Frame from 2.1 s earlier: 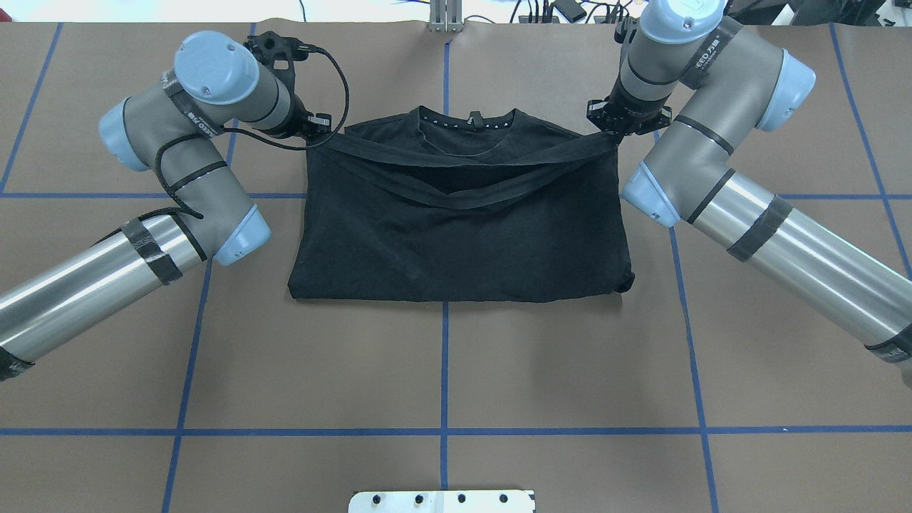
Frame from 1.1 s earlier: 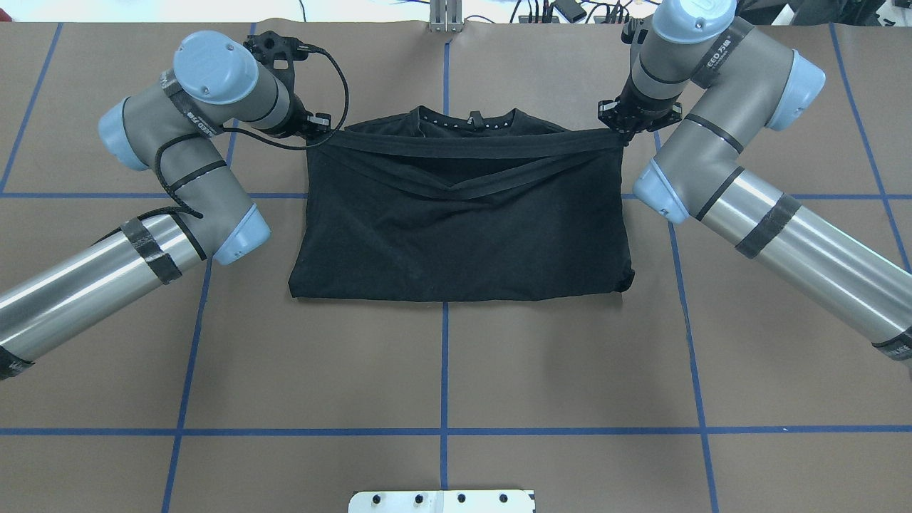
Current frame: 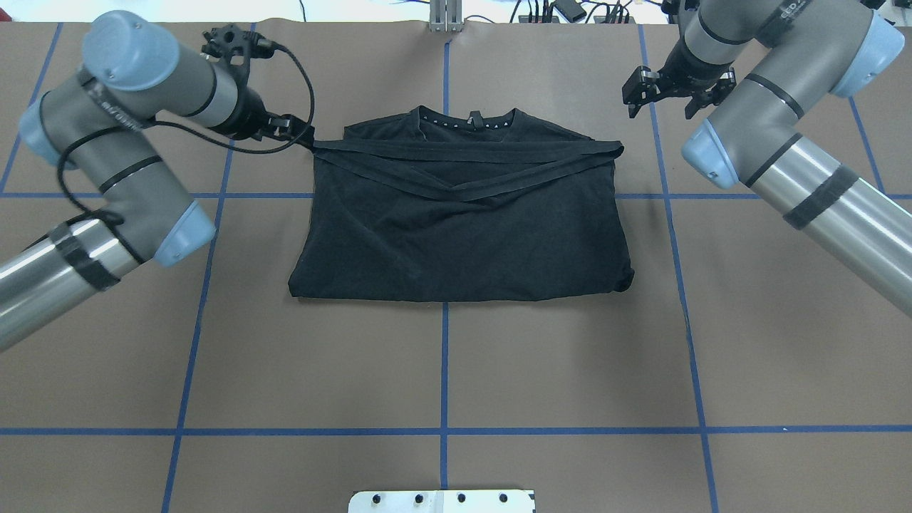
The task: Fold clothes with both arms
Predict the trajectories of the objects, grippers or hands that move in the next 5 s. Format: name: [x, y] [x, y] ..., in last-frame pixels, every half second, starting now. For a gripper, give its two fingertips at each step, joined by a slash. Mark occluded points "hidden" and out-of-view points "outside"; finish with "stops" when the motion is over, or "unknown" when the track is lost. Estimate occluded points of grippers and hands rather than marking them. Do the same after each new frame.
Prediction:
black t-shirt: [460, 215] [460, 215] [460, 215] [460, 215] [460, 215] [456, 211] [419, 200] [397, 189] [390, 180] [383, 170] [380, 167]
robot's left gripper: [265, 138]/[312, 146] [257, 227]/[300, 236] [276, 282]/[316, 290] [291, 286]/[317, 290] [303, 287]/[309, 288] [293, 272]/[294, 272] [234, 189]/[235, 189] [233, 106]/[234, 107] [244, 69]/[246, 70] [227, 42]/[248, 53] [195, 57]/[235, 78]
robot's right gripper: [632, 115]/[684, 116] [642, 125]/[694, 124] [642, 125]/[694, 124] [641, 124]/[693, 123] [640, 122]/[692, 122] [639, 122]/[691, 122] [638, 121]/[690, 121] [636, 121]/[688, 121] [635, 121]/[687, 121] [620, 126]/[672, 127] [559, 136]/[610, 146]

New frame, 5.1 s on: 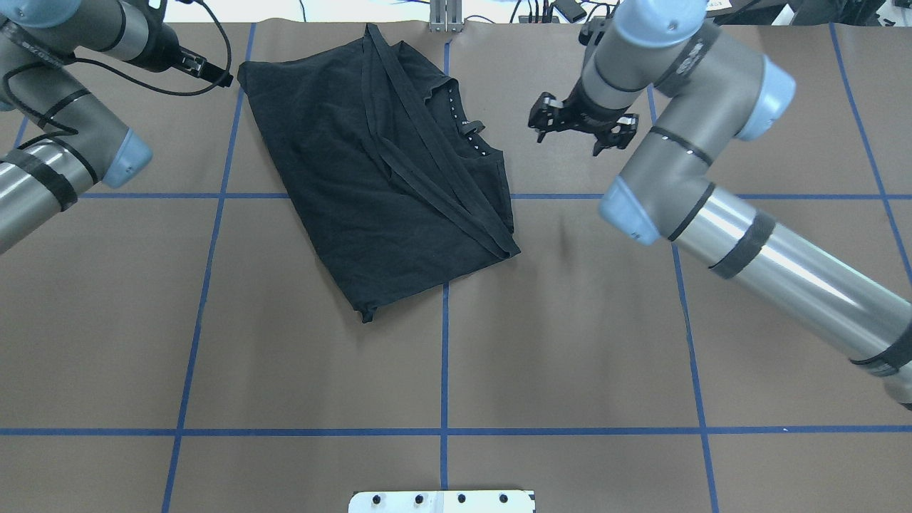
black t-shirt: [380, 167] [380, 167] [380, 167] [380, 167] [380, 167] [380, 167] [380, 167] [386, 177] [400, 207] [414, 236] [416, 239]
robot's left gripper: [192, 61]/[232, 82] [179, 81]/[219, 100] stops
robot's right gripper: [542, 139]/[593, 151] [487, 155]/[532, 174] [469, 188]/[513, 206] [477, 204]/[522, 220] [484, 210]/[528, 226] [488, 216]/[515, 225] [489, 219]/[511, 226] [495, 224]/[497, 224] [494, 273]/[496, 273] [496, 328]/[498, 329] [485, 318]/[512, 323]

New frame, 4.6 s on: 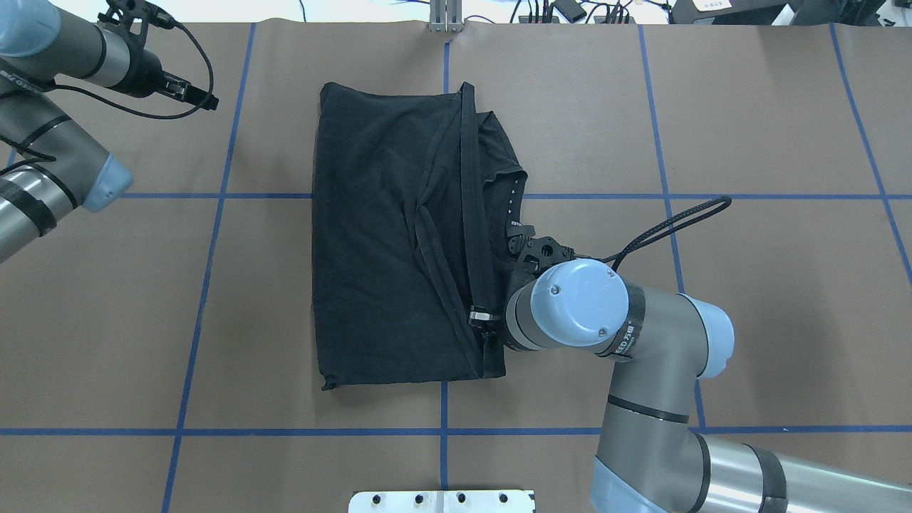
robot's right gripper: [496, 330]/[498, 331] [481, 315]/[515, 320] [455, 320]/[511, 313] [440, 322]/[488, 305] [453, 325]/[491, 304] [460, 319]/[493, 298] [486, 301]/[510, 284] [502, 314]/[527, 296] [454, 329]/[483, 309] [459, 356]/[480, 341] [467, 365]/[486, 350]

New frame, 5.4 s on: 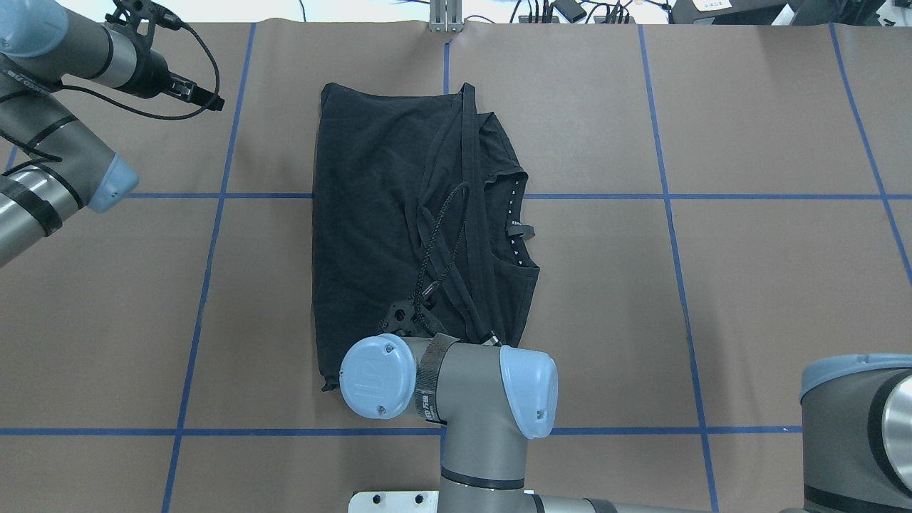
robot's right gripper: [472, 373]/[490, 359] [481, 362]/[489, 356] [482, 357]/[486, 353] [495, 353]/[495, 353] [538, 368]/[538, 368] [492, 356]/[495, 355] [460, 388]/[495, 363] [468, 381]/[497, 358] [484, 368]/[493, 360] [491, 365]/[492, 364] [515, 359]/[515, 359]

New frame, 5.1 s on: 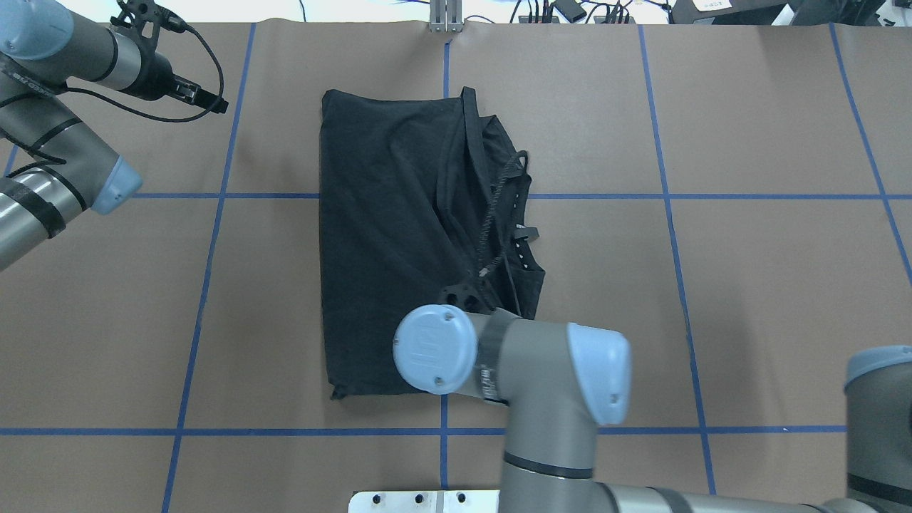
black t-shirt: [423, 247] [436, 261] stops
robot's left gripper: [188, 90]/[227, 109] [189, 91]/[228, 110] [199, 98]/[238, 114] [231, 133]/[271, 137] [264, 226]/[304, 219] [299, 345]/[340, 326] [322, 398]/[357, 366] [344, 421]/[379, 389] [353, 438]/[385, 410] [363, 429]/[381, 414] [361, 426]/[381, 410]
robot's right gripper: [531, 366]/[531, 365] [549, 404]/[554, 402] [508, 366]/[561, 353] [490, 322]/[550, 325] [526, 308]/[582, 326] [545, 294]/[596, 321] stops

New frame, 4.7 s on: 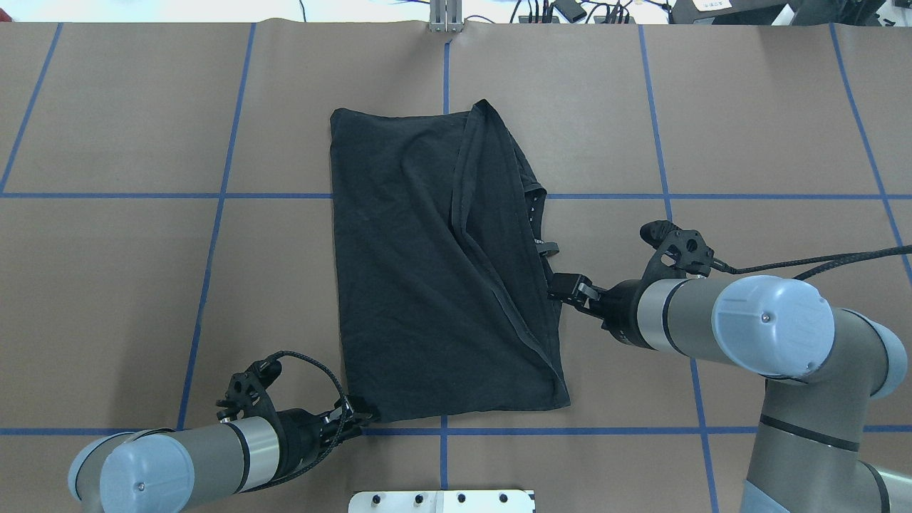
black t-shirt: [440, 266] [440, 266] [439, 268] [432, 276] [429, 279] [429, 279] [429, 279] [429, 280] [429, 281] [430, 288] [435, 325]
robot's left gripper: [362, 427]/[380, 412] [362, 425]/[381, 410] [368, 418]/[372, 415] [342, 421]/[343, 421] [337, 423]/[338, 423] [337, 424]/[338, 424] [337, 425]/[338, 424] [337, 424]/[338, 424] [338, 425]/[338, 424] [339, 429]/[340, 428] [324, 449]/[325, 449]
robot's right gripper: [552, 293]/[601, 320] [551, 293]/[600, 320] [551, 295]/[600, 322] [539, 328]/[589, 354] [511, 349]/[558, 374] [501, 349]/[546, 374] [500, 354]/[543, 377] [500, 358]/[526, 372] [510, 363]/[513, 365] [509, 371]/[511, 373] [508, 415]/[511, 416]

